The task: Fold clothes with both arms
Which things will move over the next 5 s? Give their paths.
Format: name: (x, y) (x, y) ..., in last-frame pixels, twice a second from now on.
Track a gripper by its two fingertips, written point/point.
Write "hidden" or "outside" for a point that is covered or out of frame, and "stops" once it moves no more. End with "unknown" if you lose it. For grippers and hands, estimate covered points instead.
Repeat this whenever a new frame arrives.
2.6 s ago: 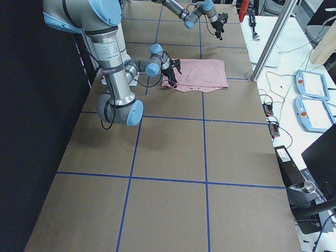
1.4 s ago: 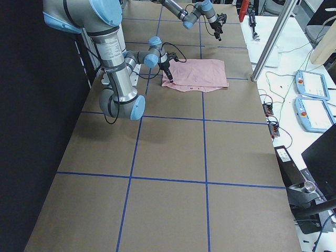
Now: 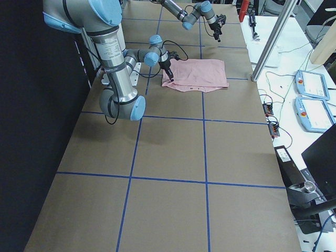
robot's right gripper: (172, 80)/(173, 82) (168, 81)/(170, 83) (169, 83)/(169, 84) (169, 85)/(169, 85) (167, 90)/(167, 90) (166, 85)/(169, 90) (175, 84)/(177, 88) (175, 87)/(177, 89) (175, 87)/(176, 88) (175, 87)/(175, 87) (174, 92)/(174, 92)

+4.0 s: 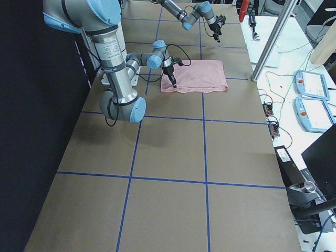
robot's left gripper: (220, 37)/(219, 44) (220, 37)/(219, 44) (220, 37)/(219, 44) (220, 37)/(219, 44) (215, 39)/(213, 44) (191, 44)/(191, 46) (169, 50)/(172, 52) (163, 60)/(166, 61) (163, 61)/(165, 63) (161, 62)/(163, 64) (161, 63)/(162, 64)
robot's right gripper: (175, 87)/(176, 88) (175, 87)/(175, 87) (174, 91)/(174, 92) (172, 89)/(174, 92) (172, 76)/(174, 84) (173, 68)/(173, 79) (176, 70)/(174, 81) stops

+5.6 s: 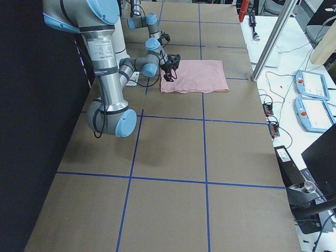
pink shirt: (194, 76) (194, 76) (194, 76) (194, 76) (194, 76) (194, 76) (194, 76) (194, 76) (191, 75) (187, 75) (184, 74)
robot's left gripper: (162, 63)/(162, 63) (162, 62)/(162, 62) (162, 62)/(162, 62) (161, 62)/(161, 62) (161, 62)/(161, 62) (161, 62)/(161, 62) (161, 62)/(161, 62) (161, 62)/(161, 62) (161, 62)/(161, 62) (161, 59)/(161, 59) (155, 43)/(155, 43)
robot's right gripper: (175, 71)/(173, 82) (169, 75)/(165, 83) (168, 84)/(163, 89) (167, 83)/(163, 89) (166, 85)/(163, 89) (166, 85)/(163, 89) (166, 85)/(164, 89) (166, 85)/(164, 88) (165, 87)/(165, 87) (165, 82)/(165, 82) (158, 70)/(158, 70)

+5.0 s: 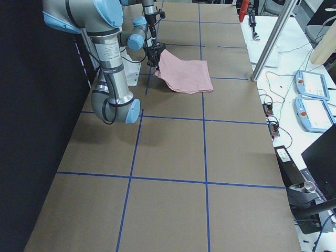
robot's left gripper: (155, 45)/(155, 45) (156, 42)/(156, 42) (172, 46)/(172, 46) (188, 50)/(188, 50) (194, 56)/(195, 57) (195, 56)/(195, 57) (195, 46)/(194, 51) (195, 45)/(194, 51) (195, 46)/(194, 51) (194, 46)/(193, 51) (194, 51)/(195, 56)
robot's right gripper: (159, 70)/(159, 71) (159, 69)/(159, 70) (175, 71)/(175, 71) (187, 74)/(187, 75) (192, 78)/(192, 78) (193, 79)/(192, 80) (190, 70)/(188, 77) (186, 74)/(185, 81) (198, 85)/(199, 91) (211, 90)/(214, 96) (210, 83)/(213, 90)

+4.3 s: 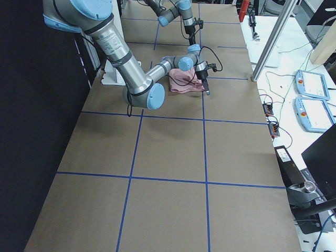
robot's left gripper: (195, 46)/(193, 51) (194, 48)/(194, 53) (195, 56)/(196, 60) (195, 60)/(196, 63) (195, 62)/(196, 64) (195, 63)/(195, 64) (195, 63)/(195, 63) (196, 62)/(196, 63) (196, 61)/(196, 63) (196, 62)/(196, 62) (199, 59)/(199, 59)
robot's right gripper: (207, 90)/(209, 95) (211, 85)/(214, 92) (210, 83)/(212, 90) stops

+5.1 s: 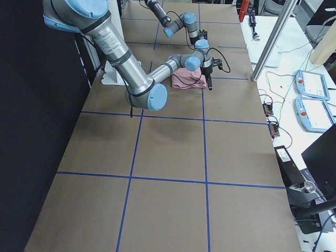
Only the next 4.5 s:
robot's left gripper: (199, 58)/(199, 58) (200, 56)/(200, 58) (200, 52)/(199, 58) (200, 52)/(199, 58) (200, 52)/(199, 58) (199, 50)/(198, 55) (195, 36)/(193, 42) (199, 12)/(195, 18) (194, 4)/(191, 10) outside
robot's right gripper: (208, 82)/(210, 90) (201, 77)/(201, 85) (196, 76)/(196, 81) (197, 78)/(196, 79) (199, 81)/(199, 81) (203, 78)/(203, 82) (207, 78)/(208, 87) (200, 88)/(205, 97) (193, 120)/(197, 133) (181, 154)/(183, 171)

